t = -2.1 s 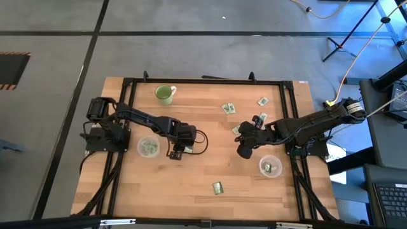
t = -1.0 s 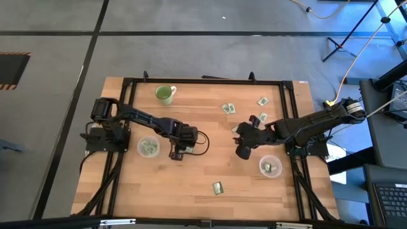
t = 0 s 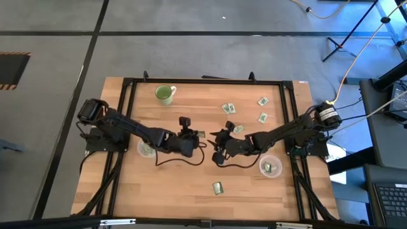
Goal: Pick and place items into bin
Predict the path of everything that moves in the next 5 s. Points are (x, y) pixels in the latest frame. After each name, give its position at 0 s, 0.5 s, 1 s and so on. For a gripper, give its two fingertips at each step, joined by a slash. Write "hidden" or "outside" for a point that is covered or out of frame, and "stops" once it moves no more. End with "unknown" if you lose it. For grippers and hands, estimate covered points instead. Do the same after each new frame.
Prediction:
green and white packet: (200, 134) (202, 133) (203, 132) (205, 132) (221, 141) (242, 155) hidden hidden hidden hidden hidden
robot's left gripper: (198, 131)/(198, 131) (201, 130)/(201, 130) (201, 130)/(201, 130) (201, 130)/(201, 133) (192, 125)/(193, 131) (194, 131)/(194, 136) (194, 130)/(194, 136) (194, 130)/(194, 136) (194, 132)/(194, 137) (197, 135)/(197, 140) (205, 166)/(201, 171)
robot's right gripper: (207, 141)/(210, 134) (205, 137)/(207, 131) (204, 134)/(206, 132) (205, 133)/(205, 133) (218, 138)/(218, 138) (257, 162)/(257, 162) (272, 166)/(272, 166) (271, 165)/(271, 165) (271, 167)/(274, 165) (270, 163)/(274, 160) (266, 159)/(271, 157)

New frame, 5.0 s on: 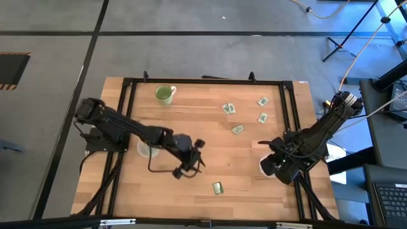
green and white packet: (218, 188) (218, 188) (218, 188) (218, 188) (219, 185) (220, 171) (222, 158) (223, 147) (225, 136) stops
robot's left gripper: (205, 166)/(201, 171) (213, 184)/(209, 189) (219, 183)/(216, 187) (217, 182)/(214, 187) (215, 183)/(214, 184) (214, 179)/(214, 179) (221, 151)/(221, 151) (221, 133)/(221, 133) stops
robot's right gripper: (266, 159)/(271, 157) (264, 158)/(269, 155) (264, 159)/(268, 156) (264, 159)/(268, 156) (264, 159)/(268, 156) (255, 161)/(258, 157) (239, 161)/(241, 155) (230, 144)/(233, 139) (225, 136)/(229, 133) (224, 137)/(227, 135) (225, 136)/(225, 136)

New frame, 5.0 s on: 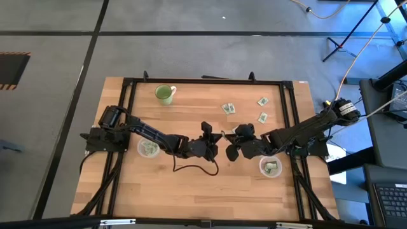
green and white packet: (225, 134) hidden hidden hidden (266, 168) hidden hidden hidden hidden hidden (267, 167)
robot's left gripper: (222, 135)/(222, 135) (214, 132)/(213, 135) (213, 142)/(212, 146) (216, 149)/(215, 152) (216, 149)/(215, 153) (216, 149)/(215, 153) (216, 149)/(215, 153) (216, 149)/(215, 153) (216, 149)/(215, 153) (212, 142)/(212, 145) (204, 125)/(203, 128)
robot's right gripper: (225, 136)/(225, 136) (228, 137)/(228, 137) (254, 160)/(254, 160) (275, 167)/(275, 167) (273, 163)/(273, 163) (269, 165)/(269, 165) (266, 167)/(266, 167) (268, 166)/(268, 165) (273, 162)/(277, 159) (270, 150)/(275, 147) (249, 140)/(252, 136)

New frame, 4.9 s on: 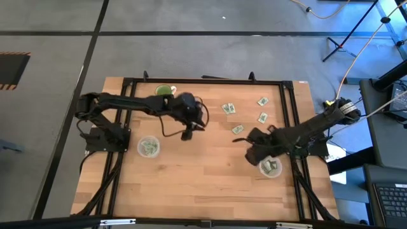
green and white packet: (238, 129) (238, 129) hidden hidden hidden hidden hidden hidden (214, 123) (205, 129) (196, 132)
robot's left gripper: (205, 128)/(204, 131) (192, 128)/(191, 131) (180, 124)/(179, 127) (179, 121)/(179, 124) (179, 121)/(179, 125) (179, 121)/(179, 125) (179, 121)/(179, 125) (181, 122)/(181, 126) (192, 128)/(190, 131) (195, 128)/(193, 131) (196, 128)/(194, 132)
robot's right gripper: (254, 145)/(257, 142) (239, 127)/(241, 124) (239, 127)/(241, 124) (241, 130)/(244, 128) (239, 127)/(241, 125) (240, 129)/(242, 126) (241, 128)/(241, 128) (234, 124)/(234, 123) (212, 119)/(212, 118) (205, 127)/(205, 127) (197, 129)/(197, 129)

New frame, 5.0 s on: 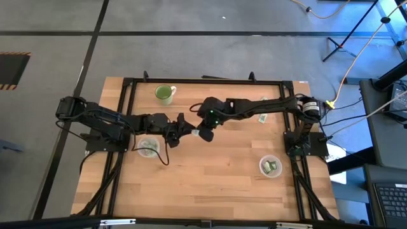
green and white packet: (196, 132) (196, 132) (195, 131) (191, 127) hidden hidden (151, 146) stops
robot's left gripper: (196, 128)/(194, 132) (195, 131)/(194, 132) (194, 131)/(194, 131) (189, 125)/(189, 125) (162, 135)/(162, 135) (148, 142)/(148, 142) (147, 144)/(147, 144) (151, 142)/(151, 145) (158, 122)/(158, 125) (158, 116)/(158, 119) (158, 115)/(158, 119)
robot's right gripper: (197, 129)/(197, 129) (197, 129)/(197, 129) (198, 130)/(198, 128) (212, 121)/(216, 113) (215, 115)/(219, 107) (216, 112)/(220, 105) (217, 112)/(221, 105) (223, 114)/(226, 107) (226, 103)/(232, 98) (229, 108)/(232, 104) (230, 106)/(231, 106)

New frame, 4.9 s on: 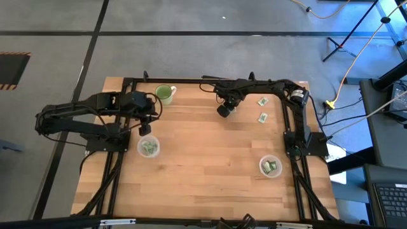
green and white packet: (232, 109) (232, 108) (232, 108) (232, 107) (232, 107) (229, 108) (217, 117) (207, 125) (204, 126) (202, 128) (200, 129)
robot's left gripper: (158, 115)/(158, 119) (158, 115)/(158, 119) (158, 115)/(158, 119) (158, 115)/(158, 119) (158, 115)/(158, 119) (158, 115)/(159, 118) (179, 117)/(178, 121) (192, 122)/(191, 125) (195, 126)/(194, 131) (195, 127)/(194, 129) (193, 123)/(193, 123)
robot's right gripper: (230, 107)/(231, 105) (231, 105)/(231, 105) (231, 106)/(232, 104) (230, 107)/(233, 105) (232, 108)/(232, 108) (231, 103)/(231, 103) (214, 108)/(214, 108) (201, 126)/(201, 126) (196, 130)/(196, 130) (195, 130)/(195, 130) (200, 133)/(200, 132)

